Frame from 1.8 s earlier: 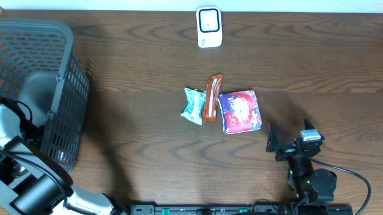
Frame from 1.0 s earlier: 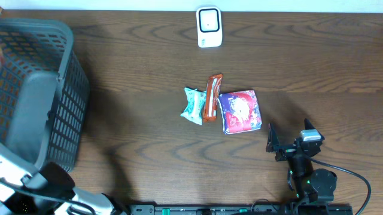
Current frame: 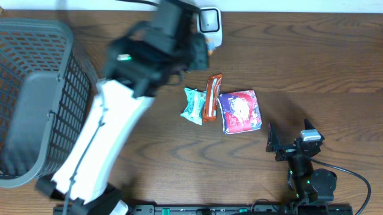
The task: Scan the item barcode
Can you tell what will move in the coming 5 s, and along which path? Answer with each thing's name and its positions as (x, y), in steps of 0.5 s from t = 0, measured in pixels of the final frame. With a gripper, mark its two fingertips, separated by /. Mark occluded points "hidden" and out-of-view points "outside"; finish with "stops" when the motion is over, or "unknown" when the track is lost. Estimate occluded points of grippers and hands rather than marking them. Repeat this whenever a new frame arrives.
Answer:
small orange packet: (208, 46) hidden hidden hidden (174, 101) stops
robot's left gripper: (195, 49)/(200, 49) (199, 78)/(204, 79) (173, 72)/(177, 72) (165, 84)/(178, 85) (142, 75)/(167, 74) (116, 90)/(152, 87) stops
robot's right gripper: (270, 124)/(302, 120) (270, 124)/(302, 120) (270, 124)/(302, 120) (270, 124)/(302, 120) (270, 124)/(302, 120) (270, 124)/(302, 120) (270, 124)/(303, 119) (258, 137)/(272, 120) (261, 142)/(279, 119) (266, 97)/(297, 93) (257, 88)/(284, 90)

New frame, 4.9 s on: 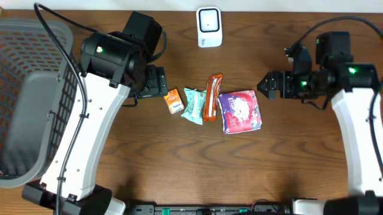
purple and pink pack: (240, 112) (240, 112) (240, 112) (240, 112) (240, 112) (239, 110) (248, 95) (273, 78) (269, 93) (244, 102) (237, 104)
robot's right gripper: (258, 87)/(285, 89) (256, 91)/(283, 93) (258, 91)/(286, 93) (257, 98)/(280, 100) (244, 111)/(261, 113) (249, 115)/(249, 115) (257, 89)/(257, 89) (282, 80)/(282, 80) (272, 92)/(273, 92) (221, 101)/(238, 96) (228, 83)/(254, 80)

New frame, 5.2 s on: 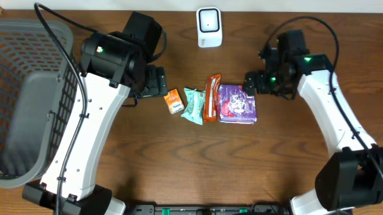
purple and pink pack: (237, 104) (245, 101) (252, 99) (260, 99) (267, 101) (275, 104) stops
robot's right gripper: (243, 89)/(269, 88) (238, 109)/(256, 111) (249, 109)/(249, 109) (279, 95)/(279, 95) (260, 101)/(275, 101) (274, 90)/(301, 96) (298, 101)/(320, 117) (283, 108)/(299, 126) (284, 106)/(300, 123) (287, 110)/(306, 126) (285, 104)/(302, 118)

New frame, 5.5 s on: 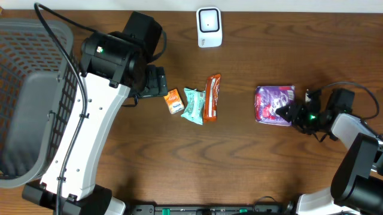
purple and pink pack: (275, 105) (289, 97) (293, 101) (278, 102) (265, 100) (265, 99) (258, 100) (247, 101) (238, 51) (232, 39) (225, 28)
robot's right gripper: (278, 112)/(285, 118) (295, 106)/(295, 106) (302, 105)/(303, 105) (262, 105)/(279, 108) (248, 82)/(273, 85) (279, 84)/(305, 92) (267, 102)/(281, 109) (258, 105)/(258, 105) (245, 58)/(245, 58) (237, 22)/(237, 22) (224, 24)/(224, 24)

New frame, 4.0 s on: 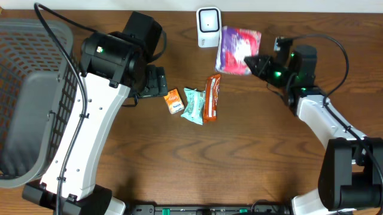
purple and pink pack: (238, 51) (232, 39) (225, 28) (219, 17) (305, 42) (341, 65) (343, 73) (344, 73) (350, 73) (359, 74) (359, 74)
robot's right gripper: (245, 58)/(245, 58) (237, 22)/(237, 22) (224, 24)/(224, 24) (230, 26)/(230, 26) (331, 38)/(331, 38) (356, 57)/(371, 78) (336, 51)/(342, 58) (323, 65)/(325, 65) (349, 79)/(352, 80) (311, 37)/(331, 49) (254, 66)/(277, 77)

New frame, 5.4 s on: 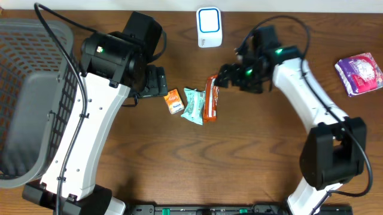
red-orange snack bar: (212, 97) (212, 97) (213, 98) (214, 99) (221, 99) (248, 94) (262, 93) (257, 101) stops
robot's right gripper: (214, 84)/(237, 89) (202, 103)/(225, 110) (206, 111)/(220, 115) (209, 111)/(218, 114) (213, 114)/(214, 114) (255, 101)/(256, 101) (265, 114)/(266, 114) (244, 103)/(256, 104) (237, 84)/(261, 85) (249, 93)/(268, 95) (255, 106)/(255, 106)

